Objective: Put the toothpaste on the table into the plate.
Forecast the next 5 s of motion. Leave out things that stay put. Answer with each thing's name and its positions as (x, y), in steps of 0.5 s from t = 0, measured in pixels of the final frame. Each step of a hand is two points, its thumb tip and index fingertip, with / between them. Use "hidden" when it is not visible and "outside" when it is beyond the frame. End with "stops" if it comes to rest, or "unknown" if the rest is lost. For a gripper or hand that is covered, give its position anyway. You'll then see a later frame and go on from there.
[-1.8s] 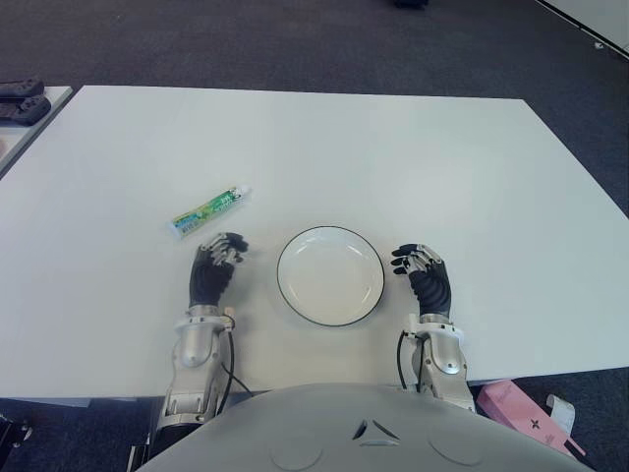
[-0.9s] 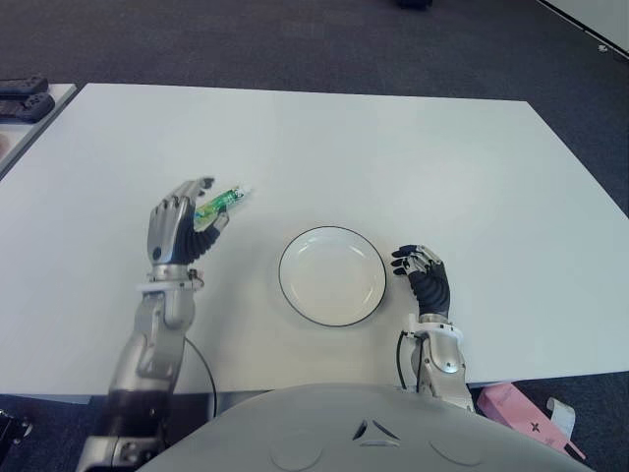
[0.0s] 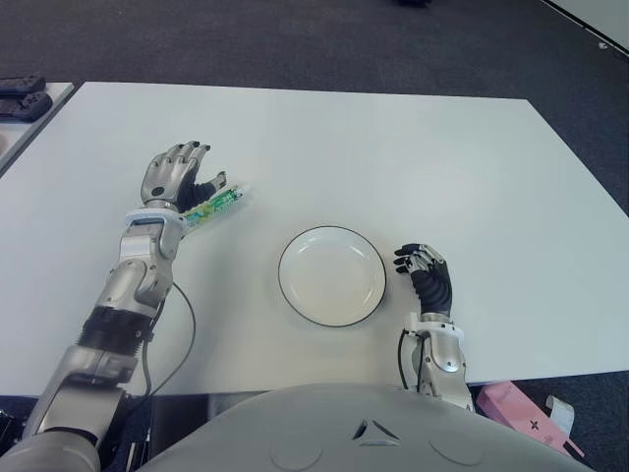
green toothpaste tube: (209, 210) (209, 210) (209, 210) (209, 210) (208, 212) (201, 212) stops
left robot hand: (223, 173)/(209, 147) (234, 184)/(224, 156) (240, 203)/(237, 177) (241, 215)/(243, 192) (238, 217)/(238, 194) (232, 218)/(229, 193) (220, 211)/(212, 182) (211, 209)/(200, 180) (204, 209)/(189, 181) (197, 209)/(179, 182) (201, 219)/(186, 193)

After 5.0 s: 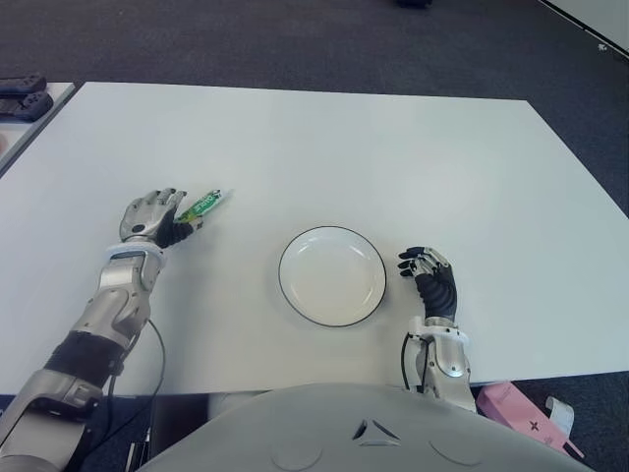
green toothpaste tube: (197, 212) (201, 215) (213, 217) (217, 216) (217, 215) (215, 214) (211, 211) (206, 208) (203, 206) (203, 207) (209, 209)
left robot hand: (201, 219)/(186, 193) (210, 227)/(199, 203) (219, 230)/(211, 206) (224, 226)/(217, 202) (229, 220)/(223, 197) (233, 216)/(227, 193) (227, 213)/(224, 194) (222, 211)/(222, 196) (218, 209)/(221, 197) (217, 209)/(220, 197) (223, 211)/(227, 199)

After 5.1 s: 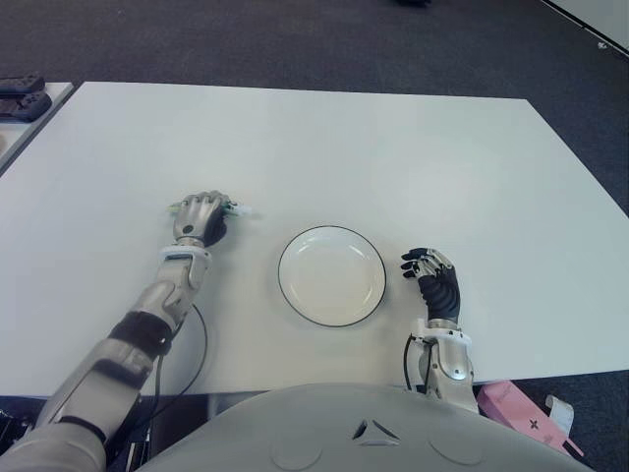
green toothpaste tube: (210, 209) (232, 200) (254, 190) (292, 206) (325, 233) (336, 268) (338, 273) (339, 278) stops
left robot hand: (224, 211)/(229, 200) (247, 207)/(255, 195) (270, 204)/(280, 190) (306, 222)/(317, 206) (332, 250)/(346, 239) (340, 284)/(353, 278) (341, 289)/(355, 282) (343, 294)/(362, 277) (345, 298)/(367, 265) (348, 303)/(370, 253) (342, 294)/(360, 235)

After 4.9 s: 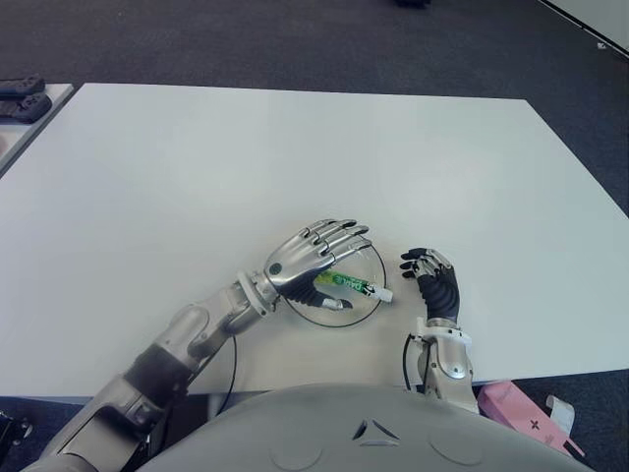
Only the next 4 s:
left robot hand: (351, 306)/(371, 243) (307, 245)/(314, 206) (264, 200)/(261, 181) (232, 212)/(238, 200) (236, 216)/(243, 206) (242, 227)/(251, 217) (245, 235)/(254, 224) (246, 236)/(257, 227) (247, 237)/(258, 228)

